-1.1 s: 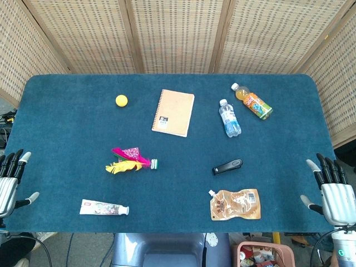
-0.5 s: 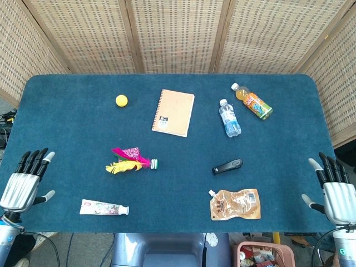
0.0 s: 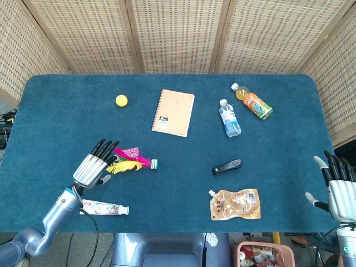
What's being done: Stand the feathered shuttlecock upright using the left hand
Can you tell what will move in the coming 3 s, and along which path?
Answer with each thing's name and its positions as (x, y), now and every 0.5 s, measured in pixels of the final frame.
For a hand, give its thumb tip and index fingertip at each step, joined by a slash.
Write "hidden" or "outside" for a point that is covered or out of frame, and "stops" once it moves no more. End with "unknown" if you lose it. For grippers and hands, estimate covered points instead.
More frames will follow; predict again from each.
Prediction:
colorful feathered shuttlecock: (131, 162) (132, 162) (132, 160) (125, 154) (114, 147) (120, 153) (122, 157)
left robot hand: (110, 176)/(117, 159) (118, 173)/(123, 160) (119, 167)/(123, 158) (116, 159)/(119, 150) (111, 150)/(114, 143) (111, 157)/(118, 147) (103, 162)/(122, 143)

